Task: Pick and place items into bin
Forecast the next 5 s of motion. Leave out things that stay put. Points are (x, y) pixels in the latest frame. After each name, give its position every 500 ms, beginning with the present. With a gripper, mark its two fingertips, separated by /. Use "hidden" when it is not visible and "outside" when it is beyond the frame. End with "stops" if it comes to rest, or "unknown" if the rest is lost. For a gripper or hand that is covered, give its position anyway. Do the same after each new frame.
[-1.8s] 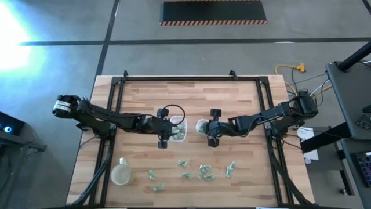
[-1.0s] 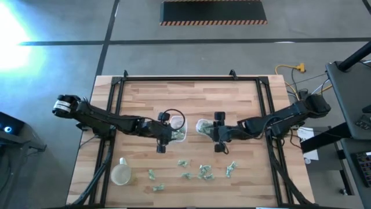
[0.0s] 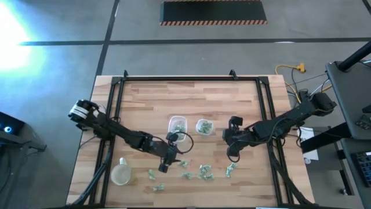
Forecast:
green wrapped candy: (183, 163) (183, 163) (183, 163) (183, 163) (184, 163) (182, 150) (181, 134) stops
robot's left gripper: (182, 154)/(181, 159) (182, 159)/(181, 164) (182, 159)/(180, 164) (181, 160)/(180, 164) (182, 162)/(182, 162) (184, 152)/(184, 152) (179, 131)/(179, 131) (178, 128)/(178, 128) (178, 125)/(178, 130) stops
robot's right gripper: (224, 137)/(224, 134) (224, 137)/(224, 135) (224, 137)/(224, 135) (224, 137)/(224, 134) (224, 137)/(224, 134) (224, 137)/(225, 135) (224, 137)/(224, 135) (223, 137)/(224, 135) (224, 140)/(224, 138) (229, 160)/(229, 158) (229, 172)/(228, 169)

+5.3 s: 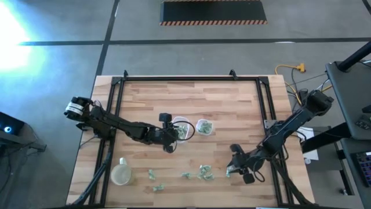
green wrapped candy: (229, 172) (229, 172) (228, 172) (224, 168) (216, 153) (208, 129) (205, 126) stops
robot's left gripper: (178, 126)/(178, 132) (178, 126)/(178, 132) (178, 126)/(178, 132) (178, 126)/(178, 132) (178, 126)/(178, 132) (178, 126)/(178, 132) (178, 126)/(178, 132) (178, 126)/(178, 132) (179, 127)/(179, 132) (182, 149)/(180, 155) (184, 165)/(181, 170)
robot's right gripper: (229, 172)/(228, 167) (228, 173)/(226, 167) (228, 174)/(226, 169) (225, 171)/(225, 170) (215, 149)/(215, 149) (207, 124)/(207, 124) (204, 124)/(204, 124) (205, 126)/(205, 124) (208, 121)/(210, 117) (218, 133)/(219, 129) (219, 140)/(219, 137)

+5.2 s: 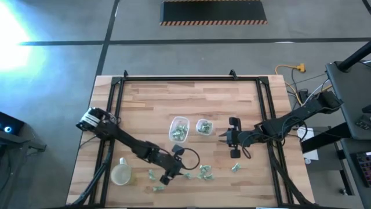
green wrapped candy: (186, 175) (186, 175) (186, 176) (186, 164) (184, 139) (182, 131) (180, 134) stops
robot's left gripper: (185, 168)/(183, 173) (186, 173)/(183, 178) (186, 173)/(184, 176) (187, 170)/(186, 170) (181, 132)/(181, 132) (180, 126)/(180, 126) (179, 129)/(179, 130) stops
robot's right gripper: (219, 140)/(219, 137) (219, 140)/(219, 137) (219, 140)/(219, 137) (219, 140)/(219, 137) (220, 140)/(220, 137) (220, 140)/(220, 137) (220, 140)/(220, 137) (220, 141)/(220, 138) (231, 166)/(230, 163) (235, 167)/(234, 163) (236, 168)/(234, 161)

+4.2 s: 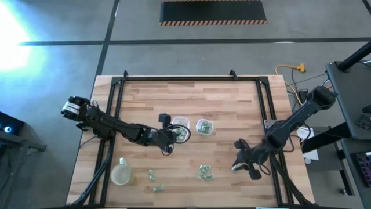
green wrapped candy: (236, 168) (236, 168) (236, 168) (236, 168) (236, 169) (237, 168) (233, 164) (223, 143) (212, 125) (206, 124) (204, 126)
robot's right gripper: (234, 170)/(233, 167) (235, 167)/(233, 162) (236, 168)/(233, 162) (233, 173)/(231, 167) (234, 173)/(232, 169) (236, 170)/(235, 168) (231, 163)/(231, 163) (221, 140)/(221, 140) (210, 122)/(210, 122) (205, 123)/(205, 123) (202, 125)/(202, 125)

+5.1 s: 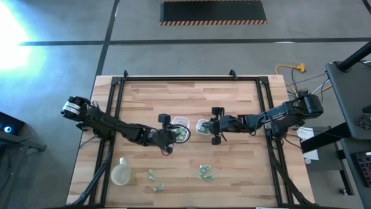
robot's left gripper: (179, 127)/(179, 132) (179, 127)/(179, 132) (177, 131)/(177, 136) (175, 150)/(174, 155) (163, 165)/(162, 170) (158, 173)/(156, 178) (155, 168)/(154, 174) (154, 172)/(153, 178) (153, 171)/(152, 177) (152, 170)/(151, 176) (152, 172)/(151, 174)
robot's right gripper: (202, 125)/(202, 125) (203, 125)/(203, 121) (215, 130)/(215, 127) (220, 140)/(220, 137) stops

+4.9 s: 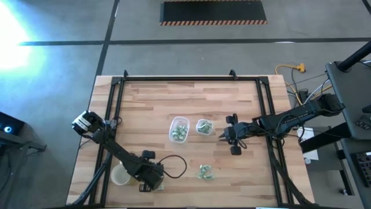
robot's left gripper: (152, 171)/(151, 174) (154, 172)/(154, 172) (171, 153)/(171, 153) (177, 132)/(177, 132) (180, 123)/(180, 124) (181, 123)/(181, 124) (182, 124)/(181, 128) (179, 140)/(179, 144) (177, 140)/(176, 145) (173, 135)/(173, 140) (164, 133)/(164, 138)
robot's right gripper: (219, 140)/(219, 138) (219, 140)/(219, 138) (219, 140)/(219, 138) (220, 140)/(219, 138) (220, 140)/(219, 138) (219, 140)/(218, 138) (218, 145)/(217, 143) (219, 154)/(219, 153) (220, 173)/(219, 172) (210, 179)/(209, 178) (210, 179)/(209, 178)

